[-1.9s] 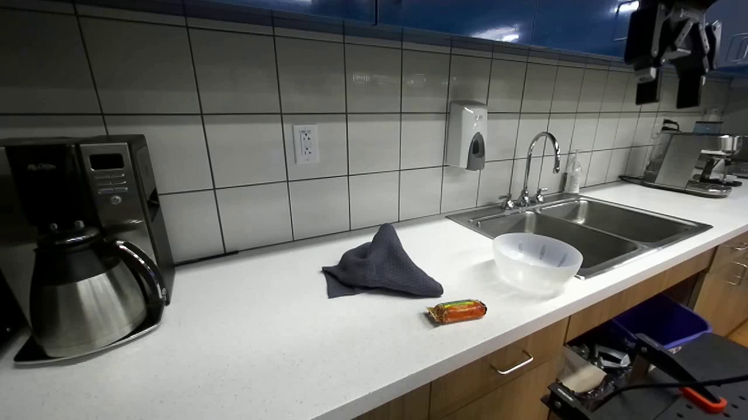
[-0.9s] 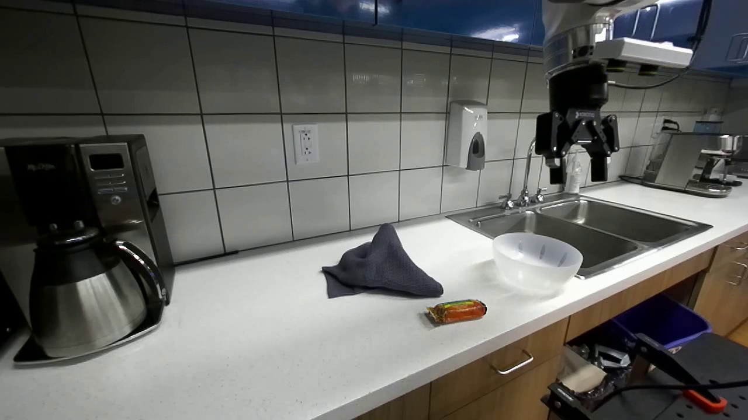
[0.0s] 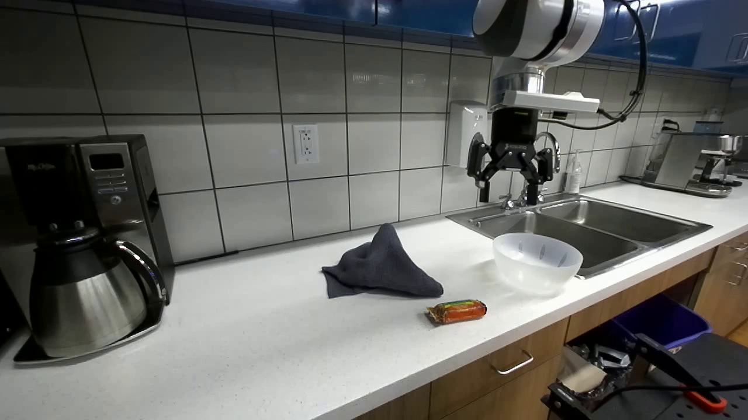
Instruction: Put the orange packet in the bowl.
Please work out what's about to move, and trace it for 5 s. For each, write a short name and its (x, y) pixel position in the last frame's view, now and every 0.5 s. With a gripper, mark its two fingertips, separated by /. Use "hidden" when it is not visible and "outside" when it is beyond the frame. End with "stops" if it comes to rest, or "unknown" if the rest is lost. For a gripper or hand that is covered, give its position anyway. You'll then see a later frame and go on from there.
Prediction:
gripper: (528, 206)/(486, 204) (502, 221)/(456, 219) (505, 238)/(458, 235) (509, 256)/(462, 252) (504, 273)/(458, 265) (497, 293)/(453, 282) (490, 303)/(448, 291) (481, 304)/(442, 291) (473, 306)/(435, 293) (457, 302)/(419, 289) (462, 305)/(423, 293)

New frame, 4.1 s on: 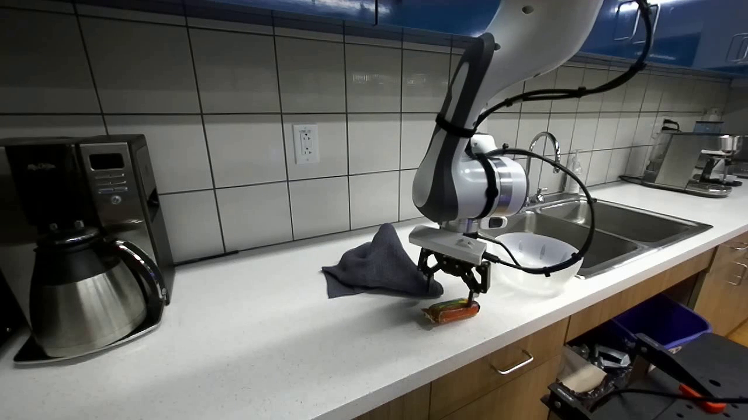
orange snack packet: (451, 312) (451, 312) (451, 312) (451, 312) (451, 312) (451, 312) (453, 310) (451, 308) (451, 296) (465, 275) (493, 247)
gripper: (469, 304)/(430, 291) (457, 303)/(418, 290) (465, 307)/(426, 295) (472, 314)/(432, 302) (472, 314)/(432, 302) (474, 317)/(433, 306) (474, 321)/(438, 310) (461, 316)/(443, 311) (458, 307)/(440, 303) (471, 279)/(452, 277) (495, 250)/(475, 249)

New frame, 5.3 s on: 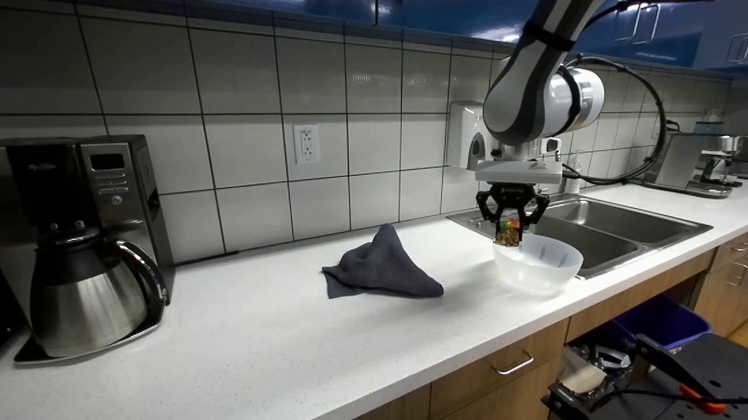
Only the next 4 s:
orange snack packet: (507, 232) (552, 223) (570, 219) (559, 232) (541, 237) (533, 273) stops
gripper: (518, 239)/(498, 237) (562, 229)/(542, 227) (580, 226)/(560, 225) (571, 239)/(552, 238) (553, 244)/(533, 244) (547, 239)/(510, 240) (554, 232)/(515, 234) (569, 227)/(527, 229) (566, 239)/(520, 243)

